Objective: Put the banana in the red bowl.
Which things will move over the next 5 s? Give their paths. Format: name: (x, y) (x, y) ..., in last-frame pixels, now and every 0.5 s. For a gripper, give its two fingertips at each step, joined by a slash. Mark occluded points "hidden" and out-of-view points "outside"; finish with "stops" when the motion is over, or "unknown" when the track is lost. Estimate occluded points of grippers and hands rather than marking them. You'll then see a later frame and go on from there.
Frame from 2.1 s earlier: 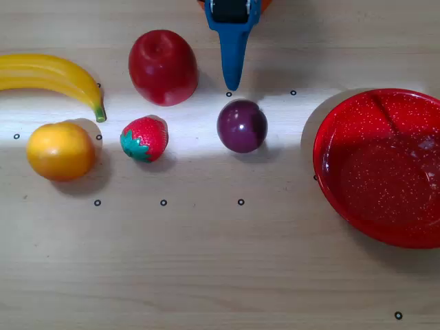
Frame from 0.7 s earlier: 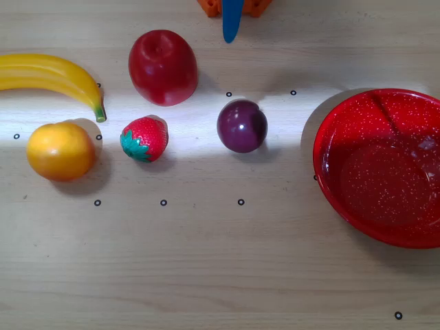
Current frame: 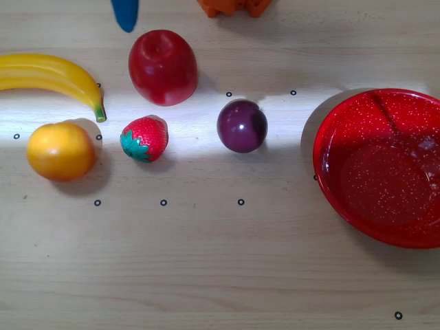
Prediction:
blue robot gripper: (128, 32)/(131, 30) (42, 45)/(52, 29) (1, 71)/(19, 31) (2, 94)/(25, 39) (6, 107)/(34, 49) (10, 119)/(43, 59) (13, 126)/(47, 66) (12, 126)/(44, 66) (17, 121)/(42, 66) (29, 107)/(41, 67) (31, 97)/(39, 64)

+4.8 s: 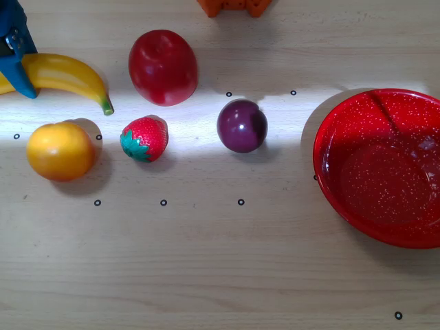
yellow banana: (31, 74) (25, 73) (0, 29) (70, 32) (198, 32) (329, 64) (388, 95) (405, 125) (394, 178) (400, 167) (400, 168)
blue robot gripper: (34, 98)/(39, 65) (27, 96)/(38, 63) (0, 54)/(8, 25) (72, 62)/(82, 31) (199, 66)/(202, 33) (329, 96)/(311, 62) (391, 124)/(352, 92) (414, 132)/(358, 109) (401, 124)/(345, 111) (329, 91)/(323, 88) (239, 66)/(238, 63)

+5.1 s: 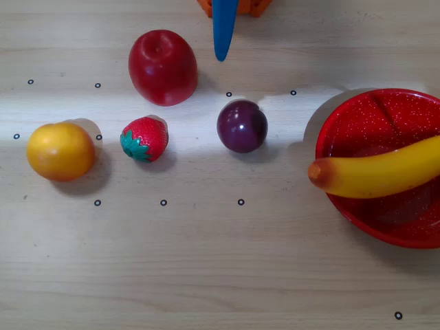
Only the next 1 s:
blue robot gripper: (221, 60)/(221, 58) (219, 91)/(220, 87) (222, 93)/(221, 89)

